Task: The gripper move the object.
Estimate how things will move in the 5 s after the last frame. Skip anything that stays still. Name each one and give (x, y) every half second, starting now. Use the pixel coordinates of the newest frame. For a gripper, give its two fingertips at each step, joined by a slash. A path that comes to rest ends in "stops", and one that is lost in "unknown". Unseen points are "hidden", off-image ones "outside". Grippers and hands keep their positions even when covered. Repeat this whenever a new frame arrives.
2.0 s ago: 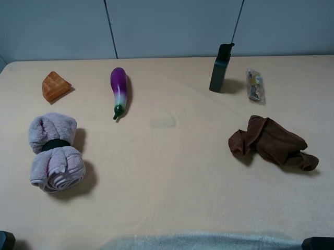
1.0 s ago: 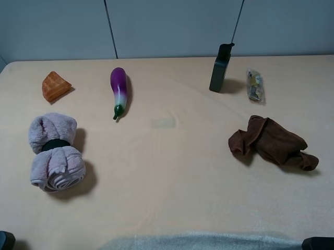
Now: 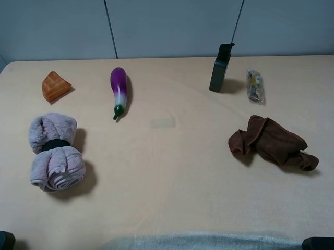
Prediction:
black robot gripper: outside outside outside outside (0, 57)/(43, 62) (13, 65)/(55, 69) (25, 76)/(64, 78) (30, 80)/(68, 81) (33, 87)/(70, 87) (37, 89)/(73, 90) (40, 89)/(74, 89)

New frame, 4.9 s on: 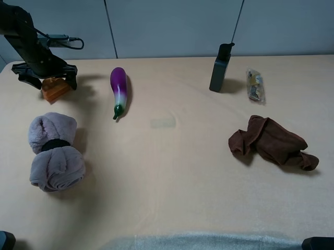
orange waffle wedge: (55, 86) (54, 87) (54, 88) (46, 81) (38, 73) (31, 66) (38, 60) (57, 60) (83, 64) (107, 71) (130, 80)
black robot gripper: (40, 89)/(75, 90) (43, 88)/(71, 88) (42, 89)/(70, 90) (34, 81)/(64, 83) (25, 73)/(58, 77) (16, 66)/(52, 70) (24, 60)/(61, 65) (43, 58)/(79, 66) (70, 61)/(106, 72) (94, 66)/(130, 79) (118, 73)/(152, 90)

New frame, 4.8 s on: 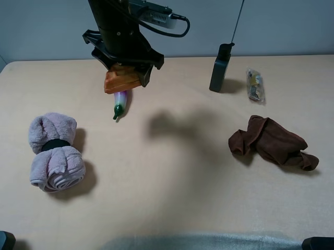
orange waffle wedge: (123, 77) (145, 86) (168, 95) (188, 103) (201, 111) (202, 124) (203, 137) (204, 149) (204, 152) (204, 154) (204, 155)
black robot gripper: (110, 70)/(144, 86) (134, 78)/(168, 96) (157, 86)/(192, 106) (178, 94)/(213, 114) (190, 101)/(227, 122) (192, 115)/(227, 136) (194, 129)/(228, 150) (195, 142)/(228, 163) (195, 145)/(227, 166) (194, 146)/(226, 169) (190, 143)/(231, 172)

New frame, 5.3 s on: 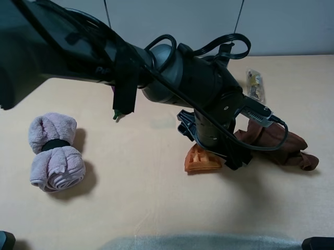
black robot gripper: (191, 140)/(233, 169) (185, 131)/(232, 161) (174, 117)/(226, 147) (154, 103)/(204, 141) (135, 85)/(184, 131) (84, 86)/(134, 135) (30, 84)/(70, 143) outside outside outside outside

